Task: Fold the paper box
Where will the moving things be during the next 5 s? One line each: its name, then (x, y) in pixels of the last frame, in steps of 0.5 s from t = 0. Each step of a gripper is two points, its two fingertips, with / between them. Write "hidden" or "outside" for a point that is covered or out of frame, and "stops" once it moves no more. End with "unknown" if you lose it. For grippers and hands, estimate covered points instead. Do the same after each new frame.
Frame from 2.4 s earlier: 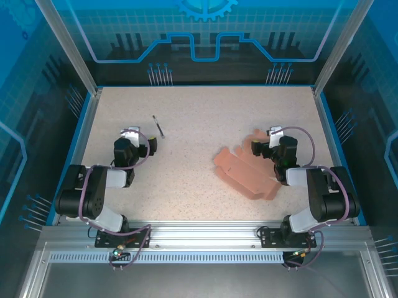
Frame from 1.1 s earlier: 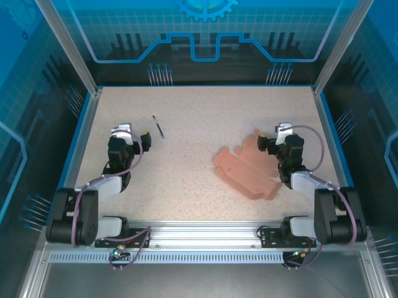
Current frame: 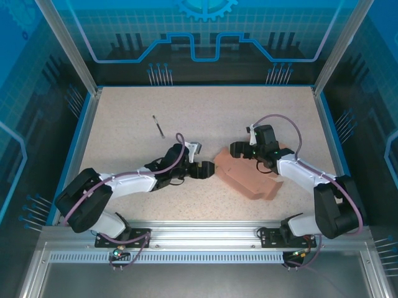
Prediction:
salmon-pink paper box: (251, 166) (251, 166) (251, 166) (248, 163) (231, 148) (227, 145) (226, 142) (229, 137) (229, 123) (228, 118) (226, 115)
robot's left gripper: (200, 165)/(214, 167) (212, 174)/(220, 175) (222, 171)/(225, 171) (218, 166)/(218, 166) (206, 141)/(207, 141) (200, 136)/(200, 136) (199, 135)/(199, 135) (188, 123)/(196, 129) (169, 121)/(185, 126) (176, 118)/(191, 121) (187, 112)/(195, 114)
robot's right gripper: (233, 148)/(252, 147) (236, 145)/(254, 144) (231, 155)/(249, 154) (227, 151)/(246, 145) (222, 123)/(233, 108) (218, 132)/(221, 114) (212, 129)/(212, 122) (216, 123)/(216, 122) (234, 98)/(235, 98) (240, 87)/(240, 86) (240, 85)/(240, 85)

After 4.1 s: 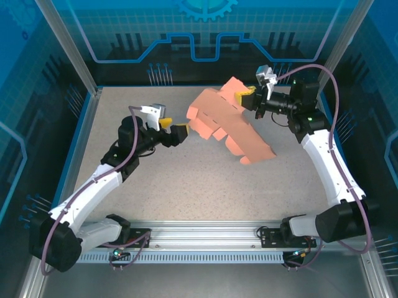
salmon-pink paper box: (229, 120) (228, 117) (226, 114) (224, 112) (214, 111) (204, 110) (208, 120) (211, 129) (211, 129) (211, 139) (209, 140)
robot's left gripper: (171, 120)/(187, 125) (177, 117)/(192, 119) (188, 112)/(195, 113) (190, 110)/(190, 110) (178, 112)/(179, 113) (175, 115)/(175, 115) (177, 119)/(178, 119) (179, 120)/(179, 121) (179, 120)/(179, 121) (173, 113)/(183, 123) (176, 118)/(186, 131)
robot's right gripper: (236, 95)/(236, 94) (240, 86)/(241, 85) (240, 85)/(240, 84) (241, 86)/(242, 84) (244, 99)/(256, 87) (228, 107)/(236, 86) (222, 108)/(225, 88) (219, 108)/(219, 102) (217, 108)/(217, 107) (222, 119)/(222, 119) (224, 122)/(225, 122)

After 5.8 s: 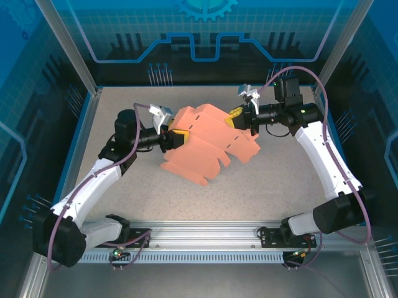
salmon-pink paper box: (206, 142) (206, 142) (205, 145) (205, 147) (204, 149) (206, 153) (211, 158) (217, 164) stops
robot's left gripper: (184, 126)/(189, 133) (187, 128)/(188, 128) (187, 130)/(187, 130) (187, 130)/(187, 130) (187, 131)/(187, 131) (185, 131)/(187, 131) (178, 127)/(185, 128) (197, 154)/(206, 158) (216, 164)/(221, 166) (218, 167)/(220, 169) (220, 165)/(222, 167)
robot's right gripper: (226, 120)/(226, 120) (228, 118)/(228, 117) (224, 118)/(224, 118) (221, 116)/(221, 116) (223, 120)/(224, 119) (225, 127)/(225, 127) (227, 141)/(227, 141) (232, 143)/(232, 143) stops

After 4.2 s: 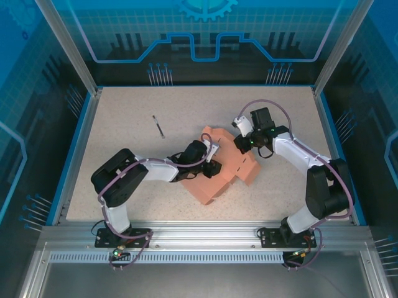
robot's left gripper: (217, 165)/(221, 167) (219, 167)/(221, 168) (220, 164)/(223, 166) (219, 164)/(222, 165) (217, 163)/(220, 164) (215, 162)/(219, 165) (212, 162)/(217, 165) (196, 157)/(203, 160) (191, 142)/(199, 145) (198, 133)/(208, 136) (202, 134)/(210, 137)
robot's right gripper: (236, 142)/(236, 142) (235, 142)/(236, 142) (232, 145)/(232, 145) (227, 148)/(227, 148) (222, 150)/(222, 150) (225, 147)/(226, 146) (228, 144)/(228, 144) (228, 145)/(228, 145) (229, 138)/(229, 138) stops

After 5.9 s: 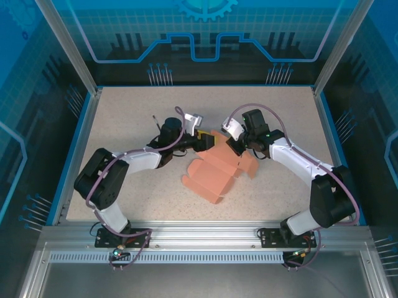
robot's left gripper: (210, 135)/(217, 138) (192, 148)/(201, 151) (191, 153)/(201, 156) (196, 153)/(206, 157) (204, 156)/(213, 160) (208, 158)/(216, 162) (198, 152)/(208, 157) (183, 142)/(194, 145) (175, 140)/(186, 141) (172, 138)/(184, 138) (168, 136)/(180, 135)

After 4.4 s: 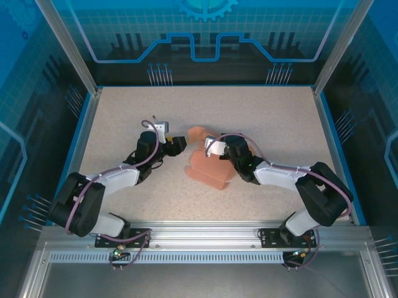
robot's left gripper: (172, 138)/(184, 138) (168, 136)/(180, 135) (168, 136)/(180, 134) (172, 135)/(183, 132) (180, 136)/(189, 135) (184, 141)/(193, 141) (187, 144)/(196, 145) (191, 145)/(199, 147) (194, 144)/(201, 148) (197, 144)/(203, 147) (200, 144)/(204, 147)

